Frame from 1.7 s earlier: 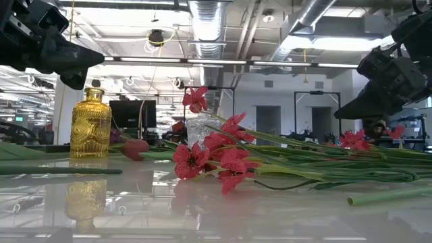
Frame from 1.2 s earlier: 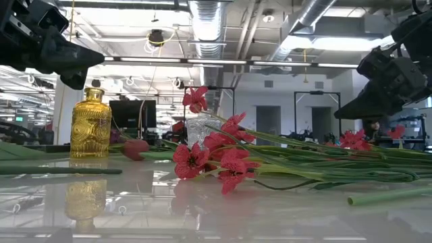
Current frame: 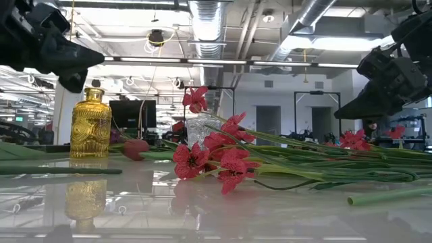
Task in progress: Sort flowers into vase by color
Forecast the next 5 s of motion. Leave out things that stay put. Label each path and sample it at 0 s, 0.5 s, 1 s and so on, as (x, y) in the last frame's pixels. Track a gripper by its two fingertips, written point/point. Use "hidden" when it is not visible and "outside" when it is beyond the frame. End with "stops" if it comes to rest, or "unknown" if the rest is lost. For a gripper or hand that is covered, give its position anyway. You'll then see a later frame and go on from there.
red flower bunch with thin leaves: (391, 148) (391, 148) (391, 148) (391, 148) (391, 148) (391, 148) (391, 148) (391, 148) (366, 138) (301, 82) (248, 18)
robot's left gripper: (101, 58)/(101, 58) (93, 53)/(93, 53) (91, 48)/(91, 48) (99, 22)/(99, 22) (101, 12)/(101, 12) (110, 13)/(104, 10) (117, 12)/(101, 9) (117, 15)/(100, 6) (118, 21)/(100, 10) (119, 20)/(102, 9) (110, 45)/(101, 34)
robot's right gripper: (340, 122)/(339, 123) (337, 120)/(337, 120) (321, 73)/(321, 74) (299, 60)/(299, 61) (330, 80)/(331, 85) (422, 91)/(428, 94) outside outside outside (326, 102)/(326, 102) (243, 16)/(243, 17)

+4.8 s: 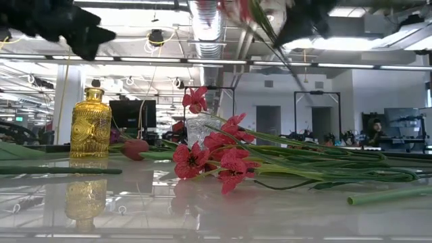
red flower bunch with thin leaves: (262, 24) (228, 11) (221, 18) (220, 34) (219, 44) (224, 49) (230, 54) (232, 57) stops
robot's left gripper: (112, 36)/(99, 24) (114, 37)/(105, 28) (114, 40)/(105, 31) (114, 42)/(104, 33) (114, 43)/(104, 34) (114, 42)/(105, 33) stops
robot's right gripper: (273, 49)/(273, 49) (225, 20)/(225, 20) (218, 35)/(218, 35) (215, 50)/(215, 50) (212, 57)/(217, 62) (240, 61)/(246, 72) (310, 54)/(307, 71) (424, 71)/(396, 94) outside outside (412, 127)/(410, 128)

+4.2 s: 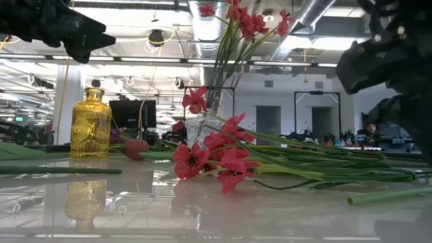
red flower bunch with thin leaves: (297, 161) hidden hidden hidden (188, 16) (189, 26) (190, 36) (194, 38) (211, 41) (222, 45) (225, 48)
robot's right gripper: outside outside (338, 53)/(338, 53) outside (188, 34)/(188, 34) (191, 50)/(191, 50) (194, 62)/(195, 62) (196, 63)/(199, 63) (211, 76)/(215, 76) (215, 71)/(227, 75) (227, 61)/(236, 70)

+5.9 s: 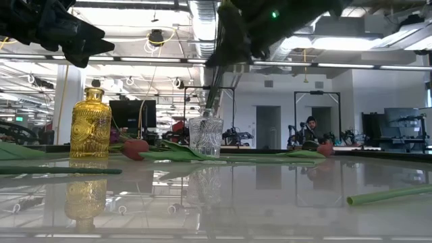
red flower bunch with thin leaves: (222, 50) (216, 51) (213, 52) (216, 54) stops
white tulip: (17, 153) (17, 153) (17, 153) (17, 153) (17, 153) (17, 153) (17, 153) (17, 153) (17, 153) (32, 109) (48, 66)
robot's left gripper: (113, 46)/(104, 37) (113, 47)/(104, 37) (112, 49)/(103, 40) (112, 50)/(104, 40) (111, 50)/(100, 35) (65, 93)/(62, 84) (29, 114)/(27, 109) (28, 136)/(31, 138) (23, 160)/(25, 164) (22, 157)/(22, 157) (66, 90)/(67, 89)
robot's right gripper: (209, 70)/(209, 70) (202, 59)/(202, 59) (210, 66)/(210, 66) (270, 83)/(270, 83) (290, 98)/(290, 99) (281, 93)/(280, 93) (285, 102)/(285, 102) (288, 105)/(287, 106) (284, 107)/(283, 107) (285, 106)/(284, 107) (288, 105)/(287, 105)

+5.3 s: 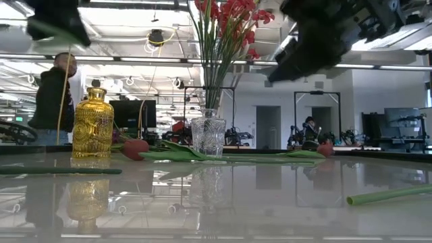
white tulip: (57, 41) hidden hidden hidden hidden (85, 84) (87, 91) (91, 97) (95, 107) hidden hidden
robot's left gripper: (89, 41)/(90, 40) outside outside (58, 59)/(56, 57) (68, 86)/(66, 85) (71, 93)/(70, 92) (77, 100)/(75, 99) (87, 104)/(83, 102) (97, 71)/(78, 65) (119, 38)/(104, 24) outside
robot's right gripper: (272, 84)/(271, 84) (262, 10)/(261, 9) outside outside (240, 29)/(236, 33) (230, 52)/(224, 68) (242, 101)/(238, 109) (247, 111)/(247, 112) (257, 121)/(256, 121) (180, 1)/(180, 2) outside

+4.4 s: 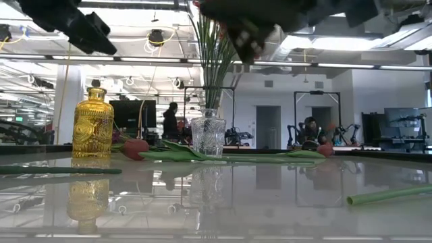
white tulip: hidden hidden hidden hidden hidden hidden (168, 28) (182, 35) (190, 45) (196, 59) (200, 68)
robot's left gripper: (115, 49)/(102, 39) outside outside outside outside outside (176, 25)/(176, 25) (185, 33)/(185, 33) (194, 41)/(194, 41) (202, 68)/(202, 68) (203, 67)/(204, 64)
robot's right gripper: (198, 21)/(198, 22) outside (167, 3)/(167, 4) (168, 8)/(168, 9) (167, 8)/(169, 13) (216, 53)/(218, 66) (248, 81)/(248, 87) (257, 92)/(256, 95) (255, 93)/(255, 95) (256, 93)/(255, 95) (261, 89)/(259, 92)

